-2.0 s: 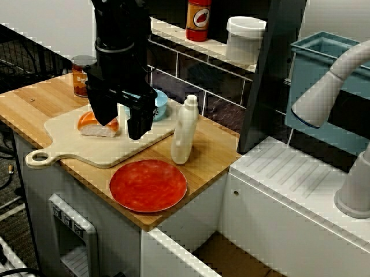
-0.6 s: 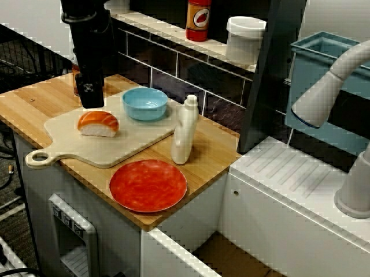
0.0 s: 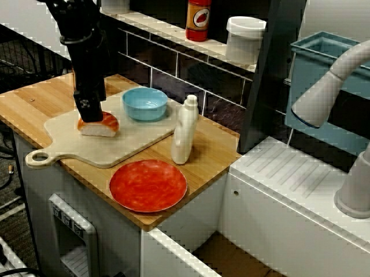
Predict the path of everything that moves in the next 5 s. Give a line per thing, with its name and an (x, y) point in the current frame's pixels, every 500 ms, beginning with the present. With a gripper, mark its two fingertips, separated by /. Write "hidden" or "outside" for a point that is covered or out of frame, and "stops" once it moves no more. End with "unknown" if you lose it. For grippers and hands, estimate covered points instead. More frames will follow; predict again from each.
salmon sushi toy: (98, 124) (98, 124) (98, 124) (98, 124) (98, 124) (98, 123) (100, 123) (107, 120) (118, 140) (131, 156) (135, 170)
black robot gripper: (97, 101)/(92, 121) (98, 104)/(94, 123) (99, 106)/(96, 126) (100, 109)/(98, 129) (100, 115)/(99, 135) (100, 120)/(99, 135) (101, 119)/(101, 133) (107, 117)/(111, 132) (117, 137)/(123, 152) (126, 154)/(138, 169) (131, 168)/(146, 183)

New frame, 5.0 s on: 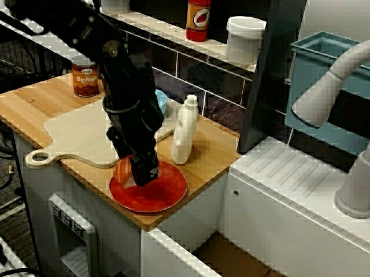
salmon sushi toy: (135, 170) (134, 176) (134, 178) stops
black robot gripper: (131, 168)/(146, 183) (123, 164)/(146, 182) (119, 152)/(144, 170) (117, 142)/(146, 153) (118, 139)/(149, 146) (124, 138)/(159, 145) (129, 149)/(169, 155) (139, 158)/(179, 163) (154, 150)/(192, 155) (169, 142)/(206, 146) (175, 141)/(212, 145)

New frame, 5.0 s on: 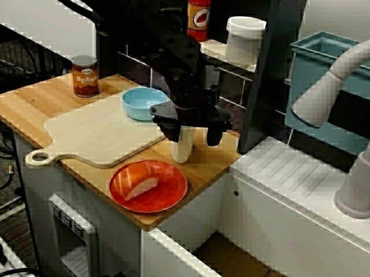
white milk jug: (184, 130) (183, 129) (182, 128) (180, 128) (179, 127) (177, 124) (169, 115) (159, 94) (144, 82) (127, 73) (119, 73)
black robot gripper: (175, 141)/(212, 145) (169, 138)/(205, 143) (163, 131)/(200, 135) (161, 129)/(197, 133) (161, 128)/(193, 131) (163, 126)/(186, 128) (155, 118)/(179, 119) (143, 96)/(168, 96) (126, 83)/(152, 83) (108, 74)/(132, 74) (101, 72)/(124, 73)

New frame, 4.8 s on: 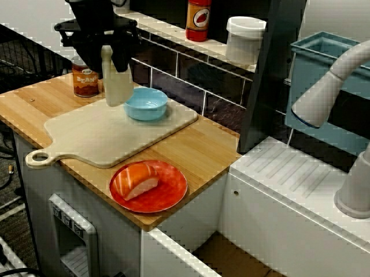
white milk jug: (116, 71) (122, 75) (139, 85) (147, 76) (150, 70) (147, 69) (144, 70) (144, 70) (144, 77) (141, 86) (142, 103)
black robot gripper: (98, 72)/(121, 72) (104, 73)/(127, 74) (122, 83)/(144, 83) (130, 68)/(151, 68) (133, 60)/(154, 58) (131, 59)/(152, 57) (129, 59)/(149, 57) (129, 59)/(150, 58) (128, 67)/(150, 67) (124, 78)/(146, 81) (127, 98)/(147, 102)

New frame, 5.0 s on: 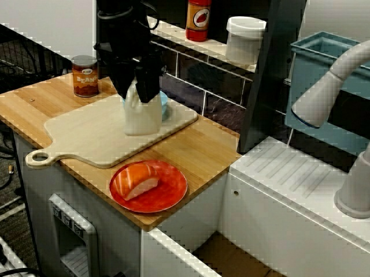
salmon sushi toy: (135, 180) (135, 180) (134, 173) (133, 169) stops
white milk jug: (142, 103) (160, 126) (179, 129) (185, 122) (178, 124) (172, 126) (171, 126) (171, 125) stops
red plate: (149, 185) (149, 185) (140, 183) (135, 182) stops
black robot gripper: (127, 98)/(147, 102) (143, 122)/(165, 128) (164, 125)/(184, 131) (170, 118)/(191, 124) (160, 127)/(179, 133) (148, 136)/(175, 144) (142, 133)/(173, 142) (142, 129)/(173, 136) (145, 124)/(176, 130) (146, 122)/(177, 128) (148, 123)/(179, 129)

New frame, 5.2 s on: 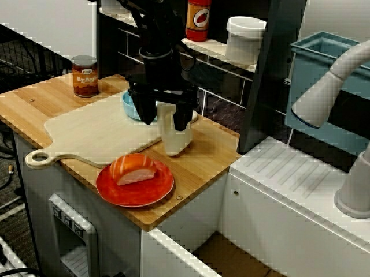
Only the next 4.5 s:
black robot gripper: (149, 124)/(180, 130) (151, 122)/(183, 128) (151, 122)/(184, 128) (151, 121)/(184, 128) (149, 122)/(181, 127) (140, 121)/(172, 127) (127, 124)/(159, 131) (116, 131)/(144, 140) (108, 137)/(130, 151) (108, 149)/(126, 166)

